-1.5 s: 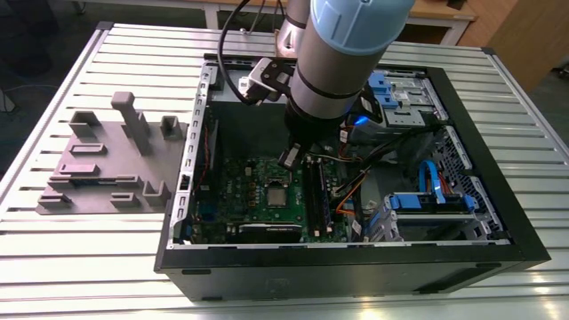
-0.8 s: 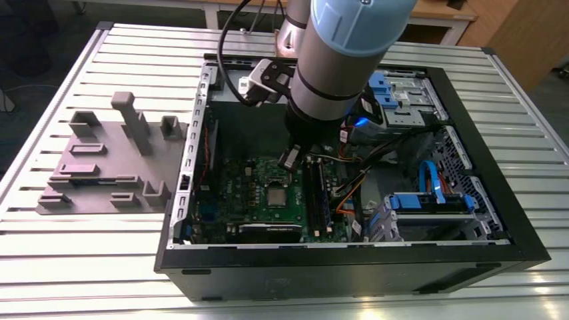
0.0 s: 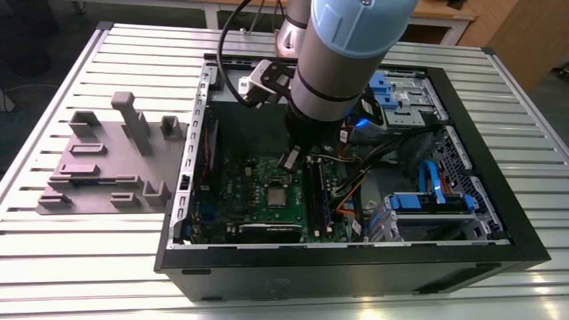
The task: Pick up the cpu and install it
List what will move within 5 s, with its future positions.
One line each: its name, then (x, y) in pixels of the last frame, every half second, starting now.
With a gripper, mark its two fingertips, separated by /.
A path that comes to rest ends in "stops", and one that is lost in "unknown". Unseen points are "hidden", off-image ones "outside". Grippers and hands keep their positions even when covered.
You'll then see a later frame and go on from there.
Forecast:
metal CPU socket retention plate: (277, 177) (277, 177) (277, 177) (277, 177) (277, 177) (277, 178) (277, 180) (277, 185) (276, 192) (276, 198) (276, 198)

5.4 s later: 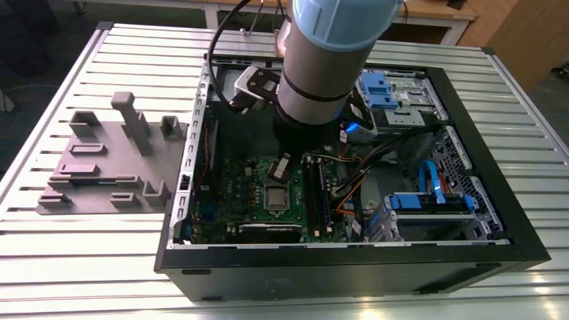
gripper: (289, 174)/(289, 175) (284, 174)/(284, 175) (280, 174)/(280, 175) (280, 174)/(280, 175) (278, 175)/(278, 175) (277, 175)/(277, 175) (277, 174)/(277, 174) (278, 172)/(277, 172) (284, 172)/(284, 172) (292, 170)/(292, 170) (295, 162)/(295, 163)

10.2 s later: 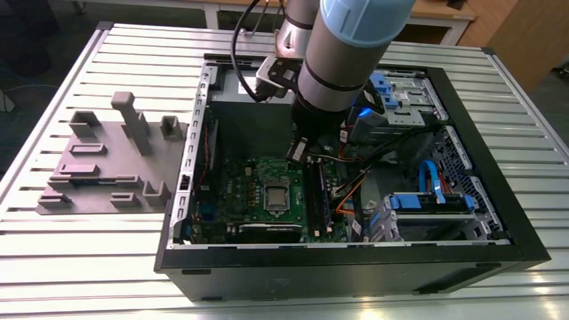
gripper: (301, 157)/(301, 157) (301, 158)/(301, 158) (300, 159)/(300, 159) (299, 160)/(299, 160) (299, 162)/(299, 162) (299, 163)/(299, 163) (298, 164)/(298, 164) stops

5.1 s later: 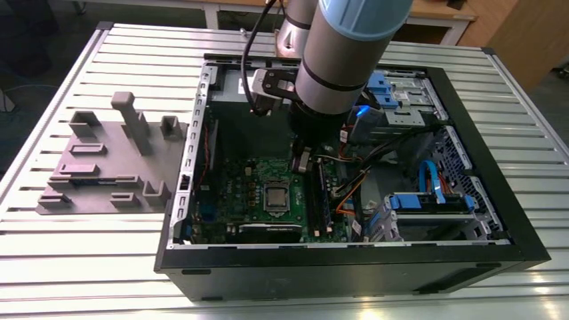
thin metal socket lever: (290, 176) (290, 176) (290, 177) (290, 178) (291, 180) (291, 181) (291, 183) (291, 185) (291, 187) (292, 190) (292, 193)
gripper: (298, 168)/(298, 168) (298, 168)/(298, 168) (298, 169)/(298, 169) (298, 172)/(298, 172) (298, 175)/(298, 175) (298, 179)/(298, 179) (298, 182)/(298, 183) (298, 186)/(298, 186) (298, 190)/(298, 190) (298, 194)/(298, 194) (298, 197)/(298, 197)

